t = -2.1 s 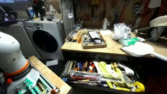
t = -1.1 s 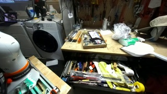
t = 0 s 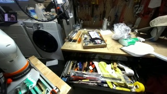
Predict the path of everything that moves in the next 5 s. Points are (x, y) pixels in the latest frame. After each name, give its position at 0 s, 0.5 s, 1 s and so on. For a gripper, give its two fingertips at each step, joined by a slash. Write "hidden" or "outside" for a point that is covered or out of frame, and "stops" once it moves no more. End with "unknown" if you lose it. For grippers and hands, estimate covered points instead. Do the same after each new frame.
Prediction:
gripper: (69, 25)/(63, 28) (70, 25)/(64, 28) (81, 29)/(74, 31) (89, 30)/(82, 32) (89, 30)/(82, 31) (88, 29)/(81, 30) (87, 31)/(80, 32) (87, 32)/(81, 34) (87, 34)/(82, 35) (88, 34)/(84, 35) (88, 35)/(84, 36)

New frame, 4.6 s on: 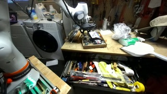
small metal hardware piece: (86, 37) (86, 37) (86, 37) (86, 37) (86, 37) (86, 37) (86, 36) (85, 33) (81, 32) (76, 36) (76, 41)
gripper: (88, 35)/(84, 35) (88, 35)/(84, 36) (87, 35)/(84, 36) (87, 36)/(83, 36) (87, 36)/(84, 36) (87, 35)/(84, 36) (87, 36)/(84, 36) (87, 32)/(84, 32) (83, 32)/(80, 32) (78, 35)/(74, 35) (78, 40)/(75, 40)

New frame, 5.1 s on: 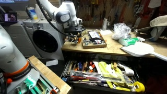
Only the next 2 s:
gripper: (78, 40)/(75, 40) (78, 42)/(75, 42) (79, 43)/(74, 43) (80, 40)/(72, 41) (78, 37)/(70, 36)

